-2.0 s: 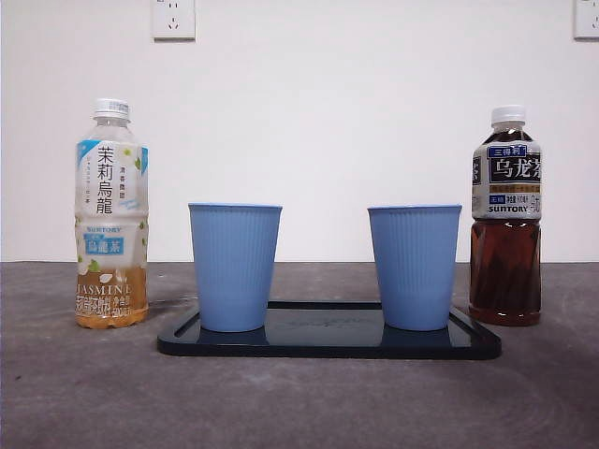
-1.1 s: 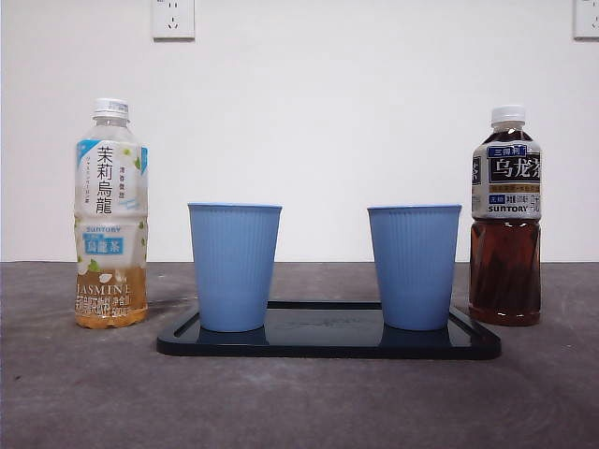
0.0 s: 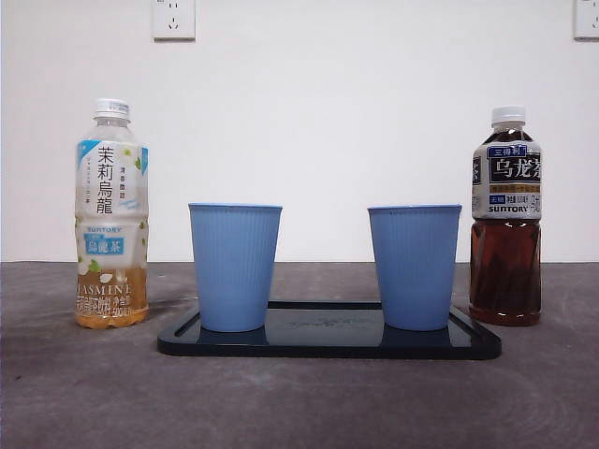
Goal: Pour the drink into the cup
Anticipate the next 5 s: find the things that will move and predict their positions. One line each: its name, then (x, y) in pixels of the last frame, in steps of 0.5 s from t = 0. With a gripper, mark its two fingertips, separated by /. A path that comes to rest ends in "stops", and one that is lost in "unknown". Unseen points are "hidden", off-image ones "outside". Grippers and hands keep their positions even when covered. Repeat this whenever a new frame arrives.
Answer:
dark oolong tea bottle: (505, 220) (505, 220) (505, 220) (505, 220) (504, 220) (505, 220) (512, 220) (550, 149) (550, 119) (540, 136) (536, 150)
right gripper: outside outside (544, 162)/(597, 190) (501, 175)/(564, 197) (476, 196)/(532, 210) (471, 216)/(524, 224) (477, 214)/(521, 219) (515, 152)/(557, 151) (548, 153)/(576, 137) (548, 167)/(571, 152) (552, 180)/(573, 164)

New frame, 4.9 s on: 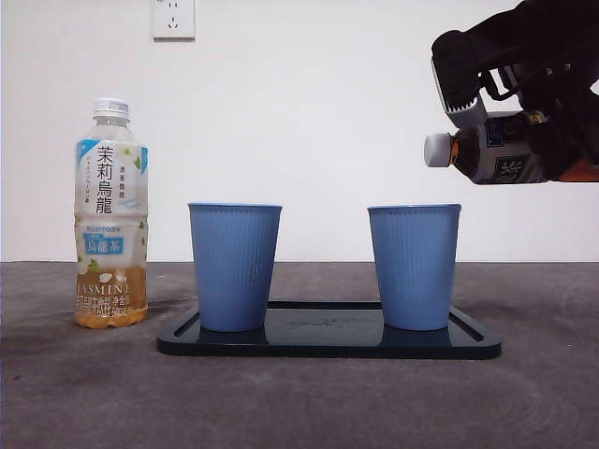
dark oolong tea bottle: (535, 149) (537, 152) (537, 138) (539, 100) (531, 157) (518, 200) (514, 221) (519, 221) stops
left gripper: outside outside outside outside outside outside outside outside outside (71, 29)/(2, 83) (105, 145)/(33, 183)
right gripper: (552, 179)/(573, 163) (553, 184)/(573, 166) (544, 166)/(568, 150) (511, 113)/(551, 102) (493, 159)/(538, 158) (482, 198)/(527, 198) (474, 217)/(528, 217) (473, 209)/(539, 209) (487, 182)/(556, 184) (529, 112)/(586, 127) outside

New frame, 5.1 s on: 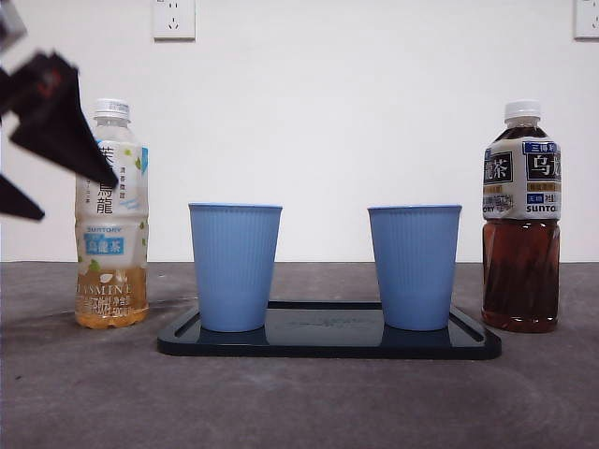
jasmine tea bottle: (111, 217) (111, 217) (111, 217) (106, 217) (94, 217) (74, 172) (44, 128) (49, 79) (52, 95) (72, 115) (80, 120)
left gripper: (116, 183)/(43, 216) (135, 249)/(61, 264) (150, 245)/(82, 256) (146, 241)/(83, 252) (133, 241)/(78, 250) (107, 202)/(60, 203) (54, 167)/(16, 165) (43, 119)/(14, 113) (26, 137)/(11, 130) (43, 152)/(32, 141) (51, 155)/(40, 145)

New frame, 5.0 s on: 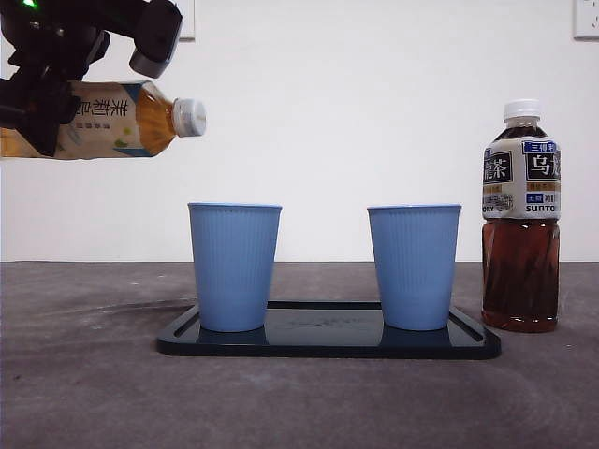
jasmine tea bottle: (81, 120) (88, 132) (91, 132) (99, 125) (102, 78) (86, 21) (86, 93) (97, 161) (110, 205) (114, 216) (117, 217)
left gripper: (51, 155)/(40, 145) (59, 166)/(49, 154) (62, 166)/(52, 154) (75, 159)/(61, 150) (104, 107)/(72, 104) (123, 36)/(68, 42) (126, 117)/(75, 129) (135, 189)/(86, 200) (146, 229)/(101, 239) (149, 239)/(105, 248) (160, 233)/(95, 245)

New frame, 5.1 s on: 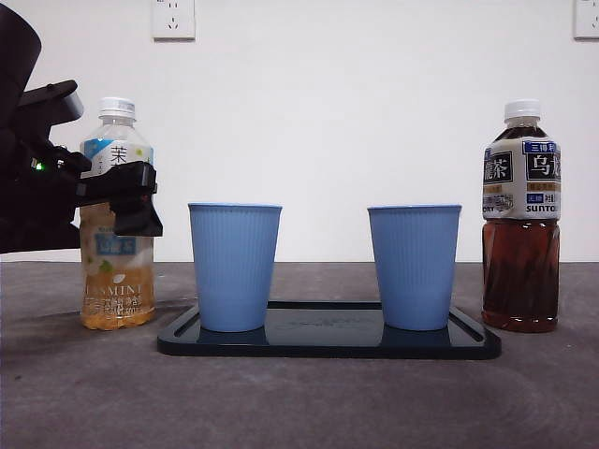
left gripper: (162, 232)/(94, 244) (155, 251)/(76, 262) (129, 225)/(42, 240) (99, 134)/(10, 171) outside outside outside outside outside outside outside

